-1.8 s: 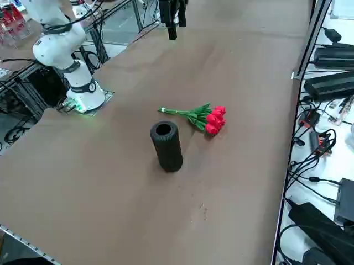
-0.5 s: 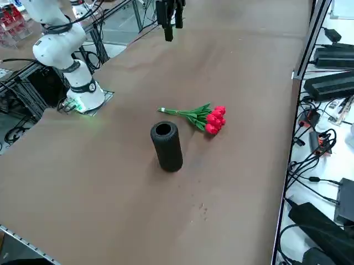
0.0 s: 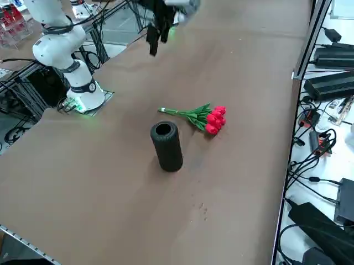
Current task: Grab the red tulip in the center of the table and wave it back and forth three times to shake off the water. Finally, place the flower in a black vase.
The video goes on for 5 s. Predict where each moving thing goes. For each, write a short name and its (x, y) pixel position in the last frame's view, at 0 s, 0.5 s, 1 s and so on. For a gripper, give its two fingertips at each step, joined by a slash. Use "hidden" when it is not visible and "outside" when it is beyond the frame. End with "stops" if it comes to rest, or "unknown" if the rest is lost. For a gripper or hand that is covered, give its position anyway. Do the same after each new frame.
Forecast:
red tulip bouquet: (201, 118) (201, 118) (201, 118) (201, 118) (201, 118) (201, 118) (201, 118) (202, 118) (203, 118) (205, 117) (214, 99)
gripper: (153, 55)/(164, 43) (162, 80)/(172, 67) (182, 102)/(192, 90) (190, 115)/(200, 104) (186, 114)/(196, 103) (183, 116)/(193, 105) (183, 122)/(193, 112) (184, 121)/(191, 114) (185, 119)/(189, 116) (186, 119)/(189, 115) (198, 108)/(201, 104)

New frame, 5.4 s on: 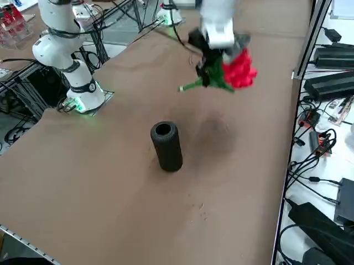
red tulip bouquet: (226, 73) (213, 35) (215, 22) (217, 10) (216, 1) (202, 7) (188, 13) (189, 12) (204, 5) (209, 2) (184, 8)
gripper: (206, 83)/(210, 80) (195, 65)/(201, 61) (196, 59)/(203, 55) (194, 25)/(200, 22) outside (202, 1)/outside (168, 45)/(175, 42) (192, 30)/(196, 26) outside outside (173, 34)/(179, 31)

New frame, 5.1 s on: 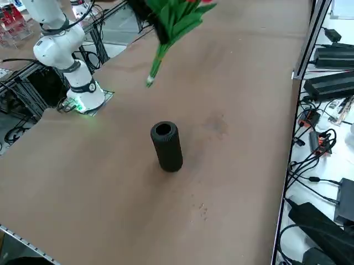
red tulip bouquet: (178, 10) (194, 6) (209, 2) (207, 0) (188, 0) (179, 25) (177, 49) (176, 67) (172, 79) (168, 92) (165, 100)
gripper: (166, 43)/(172, 40) (173, 43)/(179, 39) (208, 6)/(212, 3) (203, 2)/outside (179, 24)/(185, 22) (162, 52)/(169, 49) (174, 88)/(180, 84) (172, 94)/(178, 89) (170, 105)/(176, 100) (167, 115)/(173, 111) (155, 119)/(172, 106)

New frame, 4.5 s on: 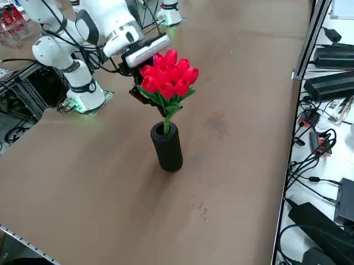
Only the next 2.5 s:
red tulip bouquet: (168, 92) (165, 100) (161, 109) (159, 114) stops
gripper: (167, 115)/(173, 111) (155, 119)/(172, 106) (131, 101)/(153, 87) (119, 72)/(141, 59) (145, 50)/(163, 38) (174, 42)/(181, 30)

